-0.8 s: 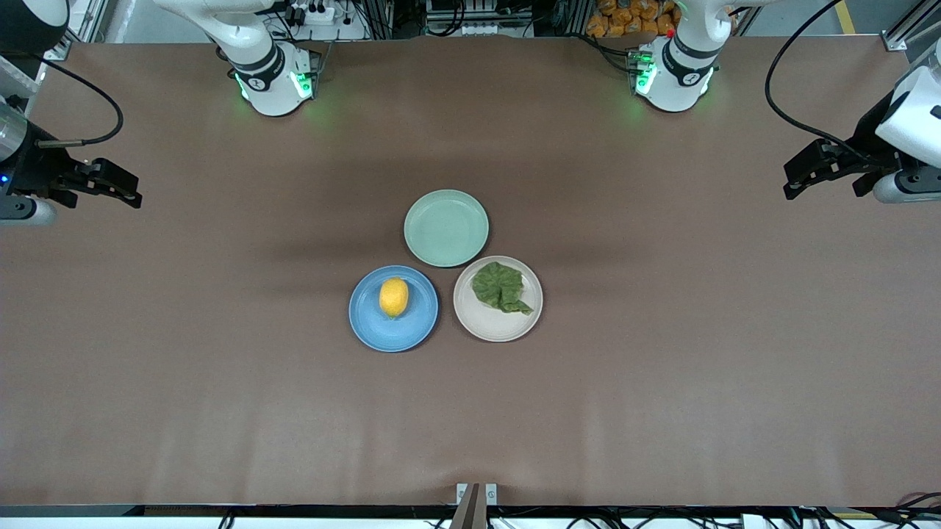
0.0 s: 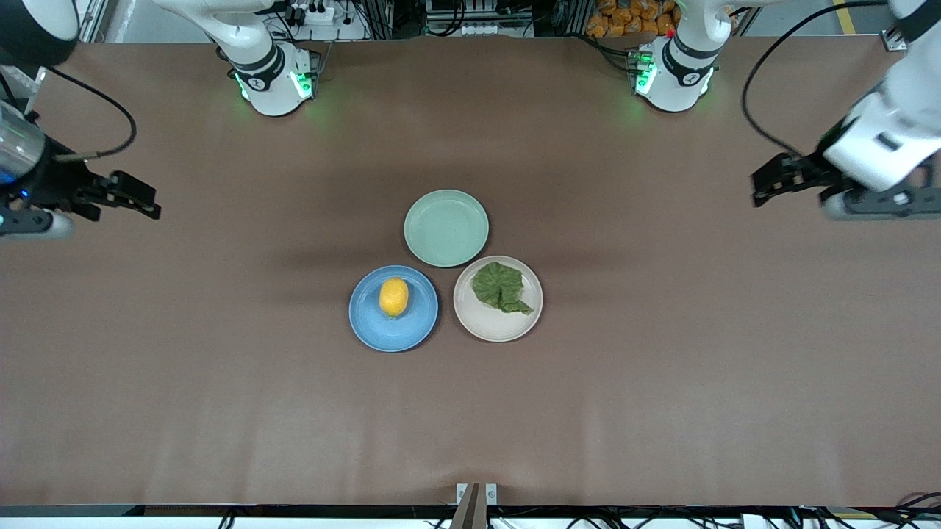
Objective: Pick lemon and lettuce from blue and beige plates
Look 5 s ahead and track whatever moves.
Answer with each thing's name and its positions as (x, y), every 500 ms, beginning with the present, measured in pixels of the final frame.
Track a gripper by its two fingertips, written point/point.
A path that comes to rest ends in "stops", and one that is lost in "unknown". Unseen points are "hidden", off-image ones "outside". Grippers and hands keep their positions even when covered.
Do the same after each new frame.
yellow lemon: (394, 297) (394, 297) (394, 297) (394, 297) (394, 297) (387, 297) (319, 296) (251, 295) (225, 298) (214, 302) (215, 306)
green lettuce leaf: (500, 287) (500, 287) (500, 287) hidden hidden hidden hidden (560, 297) (611, 300) (679, 305) (707, 306)
robot's left gripper: (755, 204)/(816, 203) (618, 245)/(671, 248) (491, 269)/(537, 276) (481, 284)/(521, 293) (483, 288)/(516, 295) (490, 294)/(505, 297) (494, 300)/(496, 300) (537, 301)/(539, 301) (596, 292)/(598, 292) (671, 306)/(673, 307) (702, 315)/(704, 315)
robot's right gripper: (101, 216)/(156, 214) (222, 266)/(268, 274) (318, 296)/(359, 306) (363, 305)/(400, 313) (367, 301)/(404, 310) (375, 298)/(407, 305) (367, 300)/(392, 305) (254, 302)/(282, 302) (174, 315)/(200, 311) (192, 311)/(216, 308) (204, 314)/(227, 312)

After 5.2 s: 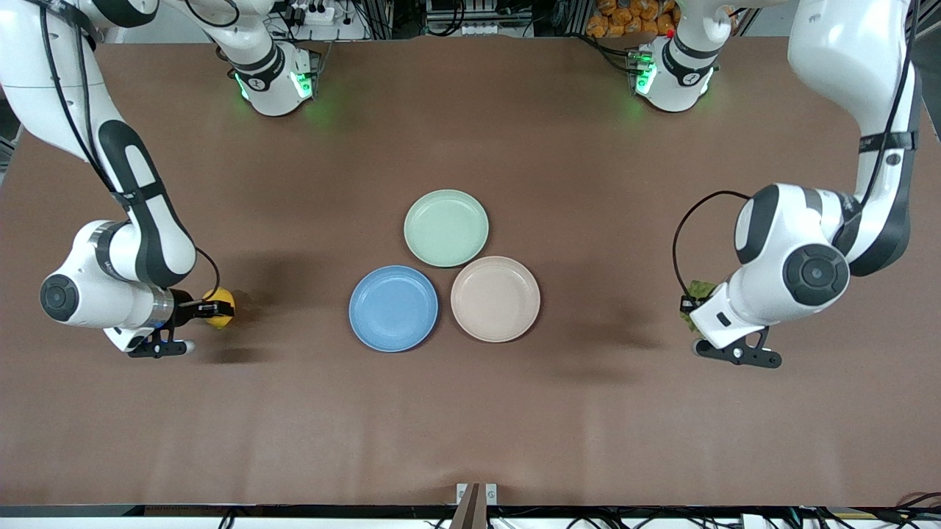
green lettuce leaf: (707, 306) (695, 313) (675, 314) (670, 315) (666, 315) stops
robot's left gripper: (699, 317)/(700, 318) (688, 325)/(689, 325) (669, 323)/(671, 324) (663, 325)/(669, 325) (668, 330)/(706, 331) (730, 299)/(784, 300) (761, 250)/(822, 250) (774, 217)/(839, 220) (792, 218)/(857, 221) (788, 215)/(853, 219) (788, 207)/(852, 210)
robot's right gripper: (208, 313)/(230, 312) (195, 315)/(231, 312) (133, 282)/(177, 278) (78, 213)/(132, 212) (80, 202)/(134, 202) (90, 202)/(144, 201) (93, 201)/(147, 200) (92, 200)/(147, 199) (93, 200)/(147, 199) (98, 200)/(153, 198) (105, 199)/(160, 197)

